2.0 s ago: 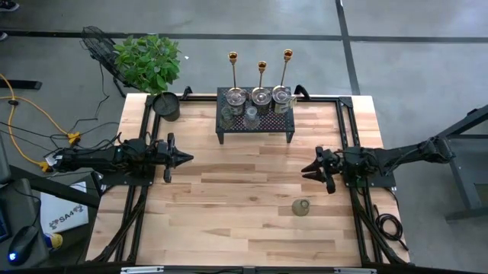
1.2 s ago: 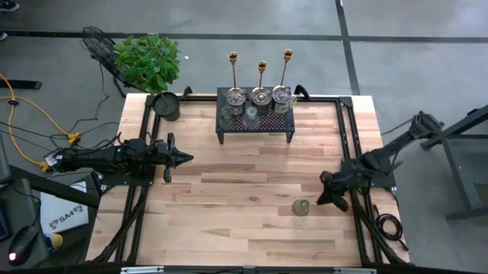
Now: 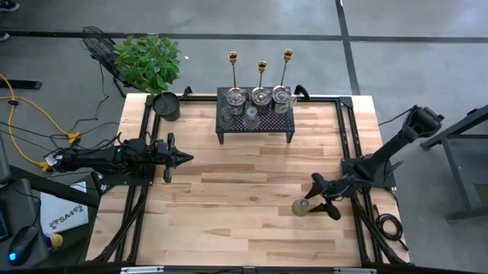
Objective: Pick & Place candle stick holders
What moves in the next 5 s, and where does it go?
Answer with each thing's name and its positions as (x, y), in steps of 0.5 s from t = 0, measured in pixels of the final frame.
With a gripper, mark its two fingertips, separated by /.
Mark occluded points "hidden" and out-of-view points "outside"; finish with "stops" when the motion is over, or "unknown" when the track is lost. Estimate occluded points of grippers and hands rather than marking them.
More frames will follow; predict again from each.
green glass candle holder: (301, 207) (301, 207) (301, 207) (301, 207) (300, 208) (290, 192) (280, 165) (278, 143) (277, 130) (277, 117) (276, 115)
robot's right gripper: (309, 212)/(304, 200) (306, 214)/(300, 202) (303, 215)/(297, 202) (302, 214)/(297, 204) (301, 212)/(298, 206) (289, 198)/(289, 191) (275, 170)/(276, 164) (272, 133)/(276, 128) (277, 117)/(282, 114) (272, 114)/(277, 111) (273, 112)/(279, 110)

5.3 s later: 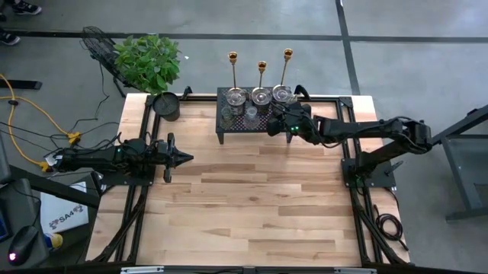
robot's right gripper: (273, 113)/(278, 111) (272, 113)/(278, 111) (272, 114)/(279, 110) (281, 117)/(288, 113) (278, 115)/(285, 111) (275, 113)/(282, 109) (273, 132)/(279, 126) (277, 174)/(277, 165) (285, 172)/(285, 168) (294, 166)/(294, 166) (299, 174)/(299, 174)

